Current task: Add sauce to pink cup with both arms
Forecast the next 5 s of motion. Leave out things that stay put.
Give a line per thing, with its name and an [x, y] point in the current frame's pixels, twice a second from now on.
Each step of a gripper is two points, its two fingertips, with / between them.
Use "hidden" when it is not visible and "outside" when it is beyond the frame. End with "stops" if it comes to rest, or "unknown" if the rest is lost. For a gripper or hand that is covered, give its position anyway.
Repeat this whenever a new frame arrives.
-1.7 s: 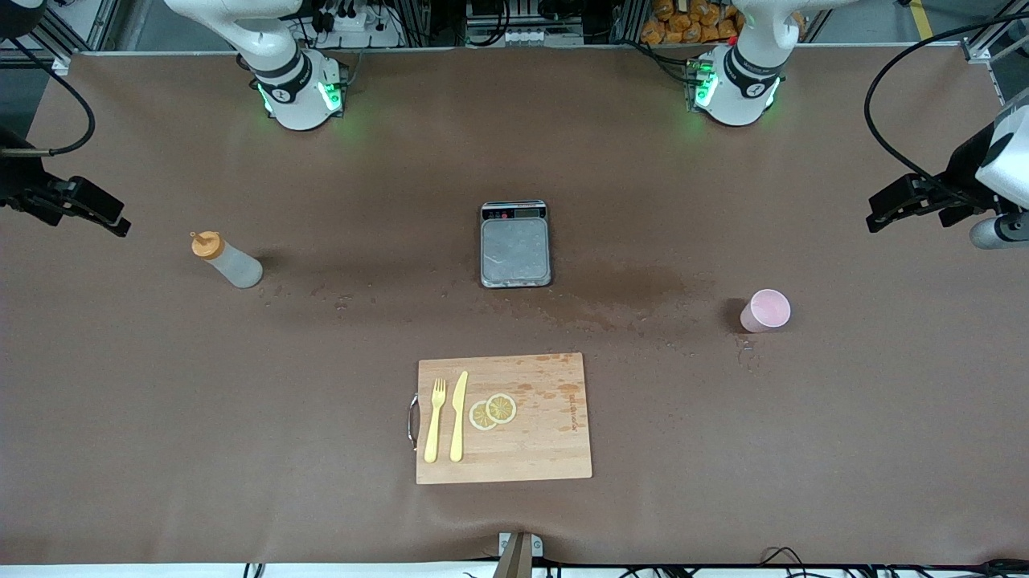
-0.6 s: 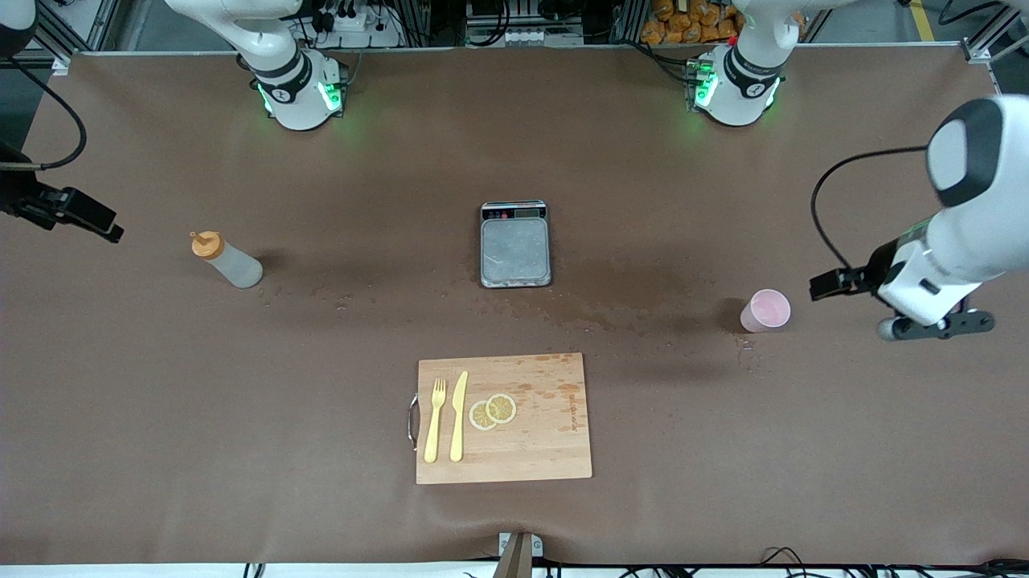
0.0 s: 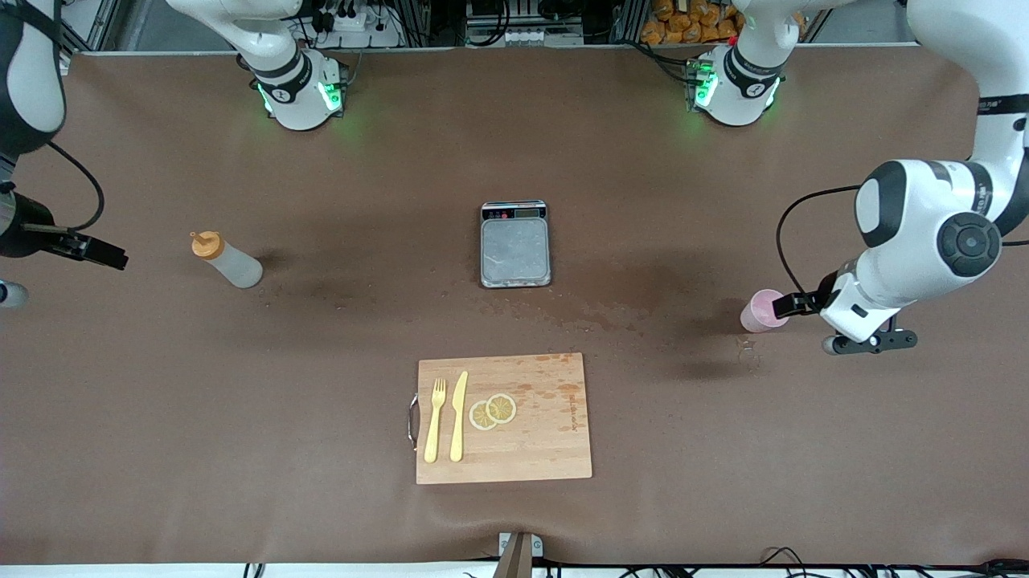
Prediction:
pink cup: [765, 311] [765, 311] [765, 311] [765, 311] [748, 307] [689, 290] [629, 274] [565, 256] [523, 243] [514, 240] [514, 241]
robot's left gripper: [779, 314]/[826, 309] [765, 309]/[809, 305] [773, 311]/[812, 307] [773, 310]/[795, 308] [782, 311]/[783, 311] [764, 306]/[766, 306] [653, 272]/[654, 272] [569, 243]/[571, 243] [533, 229]/[535, 228] [529, 230]/[530, 230] [524, 235]/[533, 231]
robot's right gripper: [63, 247]/[122, 262] [53, 243]/[112, 261] [57, 243]/[93, 268] [94, 244]/[116, 271] [139, 245]/[151, 274] [175, 246]/[186, 278] [200, 248]/[209, 280] [212, 241]/[223, 273] [223, 242]/[235, 273] [230, 242]/[241, 268] [224, 248]/[230, 263]

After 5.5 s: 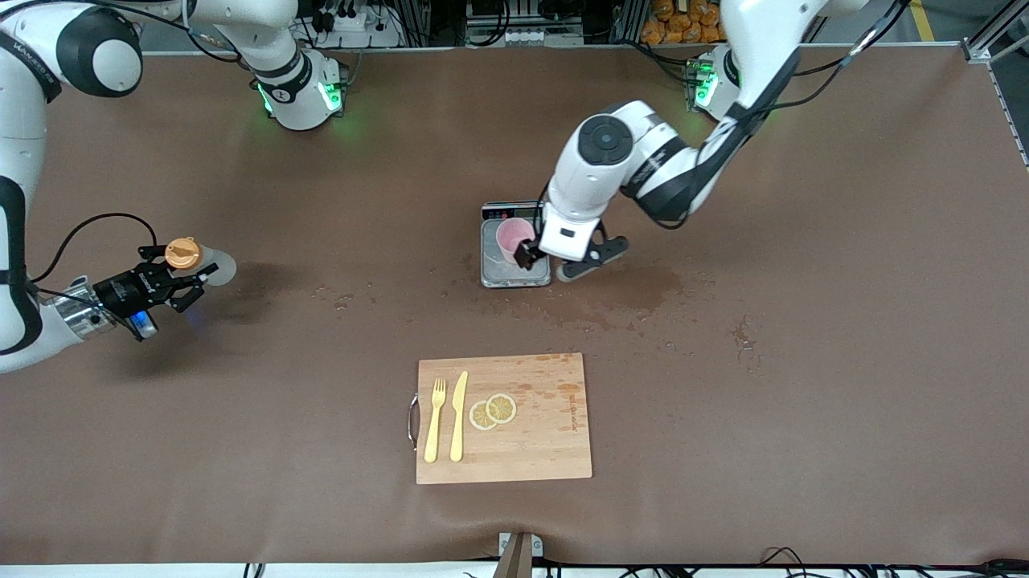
sauce bottle with orange cap: [203, 262] [221, 258] [242, 254] [293, 247] [349, 239] [403, 231] [421, 234] [433, 233] [441, 238] stops
robot's left gripper: [528, 264]/[563, 247] [626, 288]/[671, 264] [733, 298]/[789, 281] [840, 259]/[902, 252] [876, 235]/[941, 231] [887, 222]/[953, 217] [885, 220]/[950, 215] stops
robot's right gripper: [209, 249]/[218, 264] [225, 244]/[237, 261] [250, 238]/[263, 255] [294, 231]/[306, 249] [337, 223]/[347, 240] [389, 216]/[394, 233] [411, 215]/[413, 233] [421, 213]/[421, 230] stops

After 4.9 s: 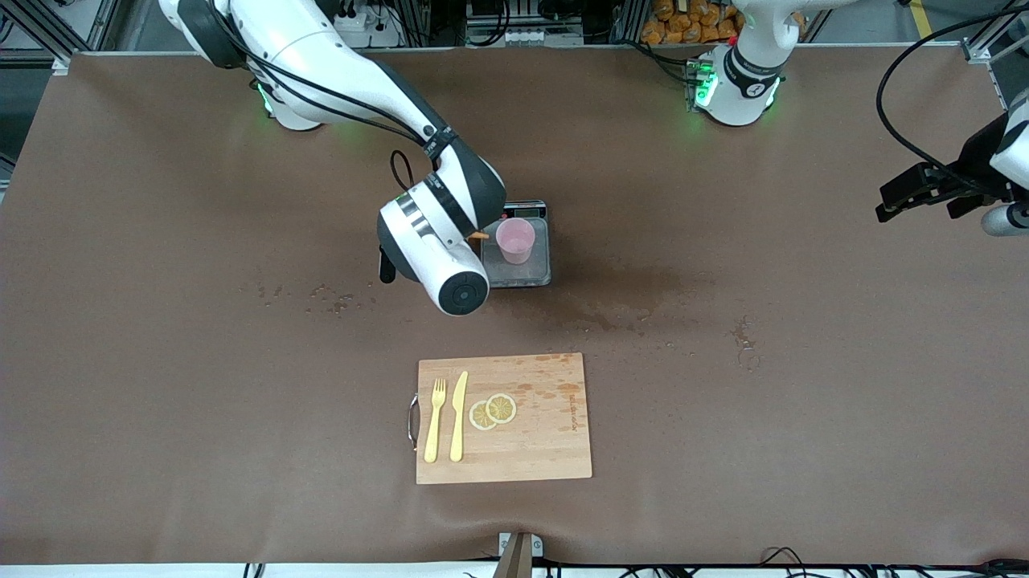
sauce bottle with orange cap: [447, 239] [447, 239] [445, 239] [432, 236] [419, 233] [380, 230] [337, 226] [269, 223] [206, 226] [208, 238] [211, 249]
robot's right gripper: [424, 213]/[423, 230] [423, 214]/[422, 230] [423, 215]/[421, 232] [421, 217]/[420, 234] [406, 215]/[408, 232] [381, 213]/[386, 230] [329, 209]/[339, 227] [273, 209]/[287, 225] [211, 213]/[225, 227] [195, 225]/[207, 238] [204, 239]/[213, 250]

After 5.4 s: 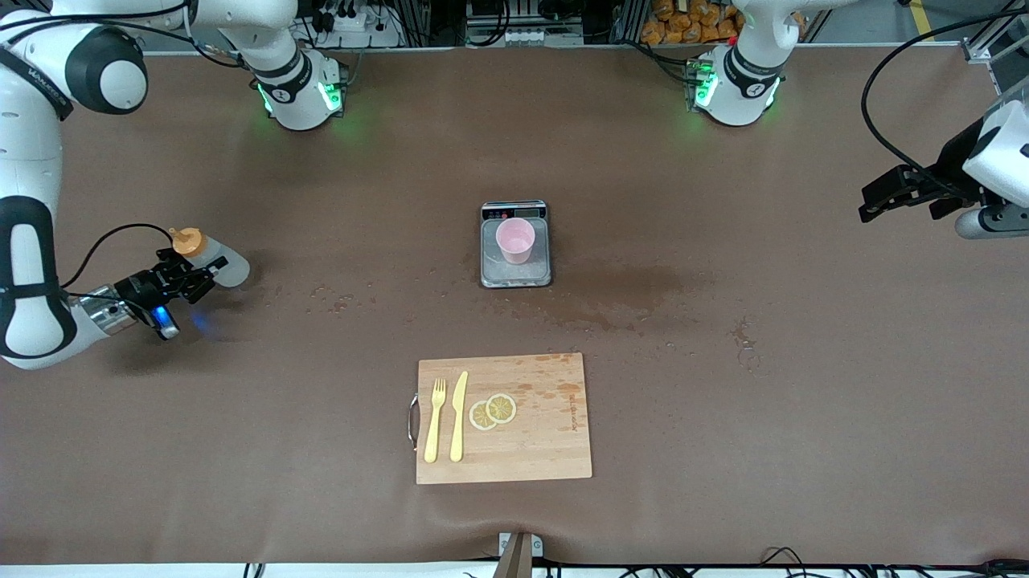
robot's right gripper: [220, 247]/[227, 258] [228, 250]/[236, 261] [227, 250]/[236, 263] [212, 245]/[230, 272] [175, 248]/[197, 278] [139, 249]/[167, 280] [102, 242]/[138, 273] [118, 234]/[163, 262] [122, 220]/[173, 244] [62, 206]/[121, 225] [44, 208]/[105, 223]

